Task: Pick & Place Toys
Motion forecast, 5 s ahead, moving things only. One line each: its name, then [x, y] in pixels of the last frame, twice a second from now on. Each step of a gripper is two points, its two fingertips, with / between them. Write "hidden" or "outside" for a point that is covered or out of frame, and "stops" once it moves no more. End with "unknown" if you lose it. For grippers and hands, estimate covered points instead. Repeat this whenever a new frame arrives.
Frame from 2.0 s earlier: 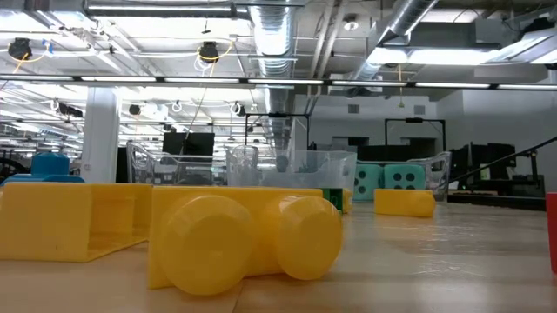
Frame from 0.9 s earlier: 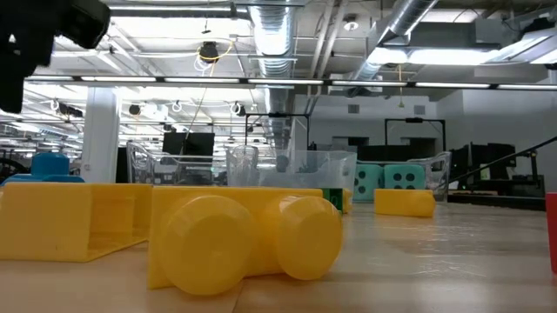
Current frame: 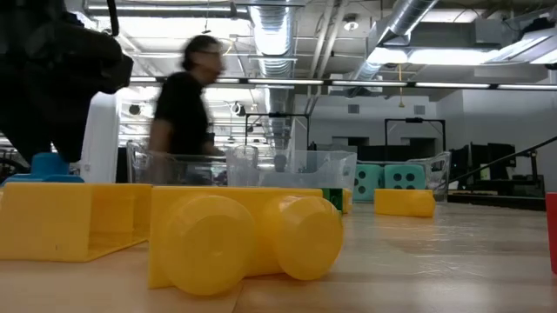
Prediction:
small blue block: [45, 186] [45, 186] [73, 155] [102, 122] [140, 131] [178, 143] [173, 155] [180, 179] [183, 186] stops
robot's left gripper: [46, 172]/[73, 163] [51, 173]/[69, 167] [56, 175]/[65, 172] [105, 114]/[112, 104] [177, 94]/[184, 89] [177, 133]/[184, 130] [169, 150]/[177, 149] [164, 142]/[176, 141] [174, 119]/[185, 115] [189, 83]/[194, 71] [97, 44]/outside
robot's right gripper: outside outside outside outside outside outside/[363, 2] outside/[363, 2] outside/[363, 2] outside/[363, 2] outside/[363, 2] outside/[365, 6]

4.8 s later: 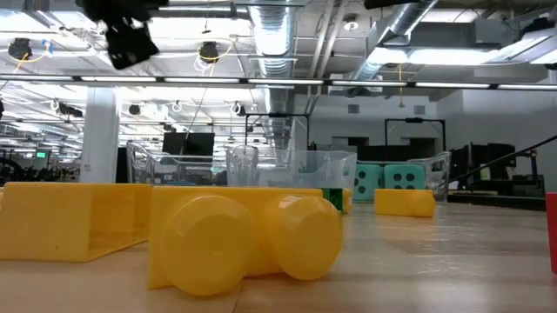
brown toy: hidden hidden hidden hidden hidden hidden hidden [151, 28] [212, 95] [185, 136] [174, 142]
robot's left gripper: [154, 53]/[147, 23] outside outside outside outside outside outside [166, 39]/[169, 15] [210, 97]/[217, 91] [182, 133]/[190, 132] [169, 139]/[177, 140]

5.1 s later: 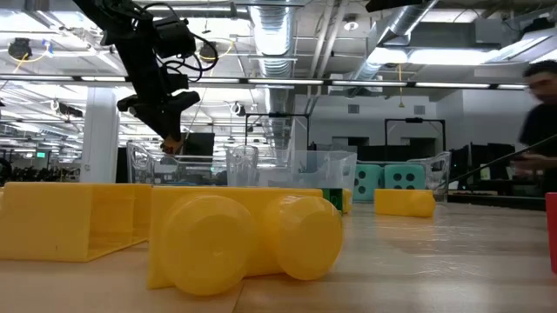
brown toy: [171, 143] [166, 167] hidden hidden hidden hidden hidden hidden hidden hidden hidden
yellow block: [71, 221] [71, 221] [71, 221] [71, 221] [71, 221] [71, 221] [71, 221] [71, 221] [71, 221] [71, 221] [75, 206]
robot's left gripper: [168, 139]/[177, 140] [166, 140]/[177, 141] [167, 139]/[180, 140] [184, 134]/[194, 132] [187, 84]/[188, 67] [172, 32]/outside [162, 53]/outside [171, 132]/[46, 64] [160, 158]/[46, 139] [157, 202]/[43, 221] [144, 209]/[64, 222]

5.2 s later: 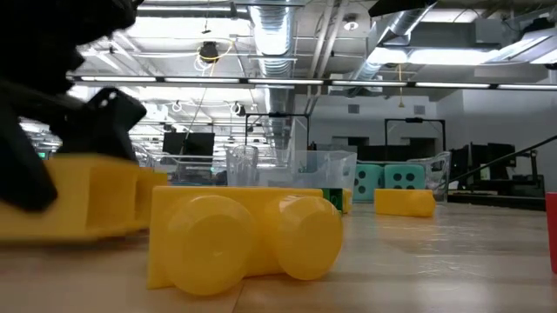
yellow block: [77, 198] [186, 0] [230, 51] [219, 111] [194, 138] [185, 145] [175, 166] [163, 185] [157, 190] stops
robot's left gripper: [145, 193]/[62, 192] outside [241, 54]/[252, 55] [220, 115]/[232, 116] [184, 144]/[202, 145] [178, 145]/[198, 145] [175, 145]/[201, 145] [189, 140]/[212, 136] [218, 98]/[208, 70] [201, 22]/outside [200, 33]/outside

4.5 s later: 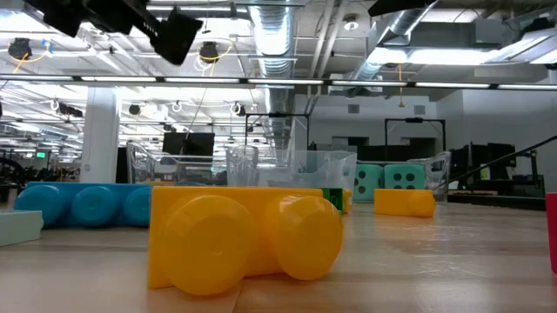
long blue block: [115, 205] [115, 205] [115, 205] [116, 204] [131, 188] [127, 205] [130, 206] stops
robot's left gripper: [201, 22]/outside [200, 33]/outside [178, 165]/[136, 147] [178, 174]/[155, 153] [180, 194]/[162, 188] [184, 207]/[163, 213] stops

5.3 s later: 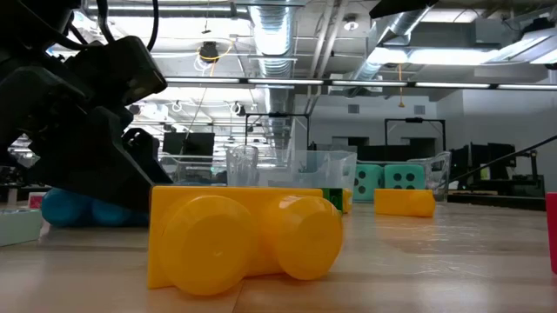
long blue block: [132, 205] [159, 121] [186, 0] [217, 69] [231, 156] [204, 184] [198, 190] stops
robot's left gripper: [183, 207]/[166, 212] [215, 85]/[198, 58] outside [223, 67]/[237, 62] [233, 123]/[243, 123] [238, 133]/[244, 132] [253, 132]/[258, 129] [274, 113]/[273, 105] [268, 88]/[258, 77] [257, 114]/[243, 95] [193, 89]/[125, 36]

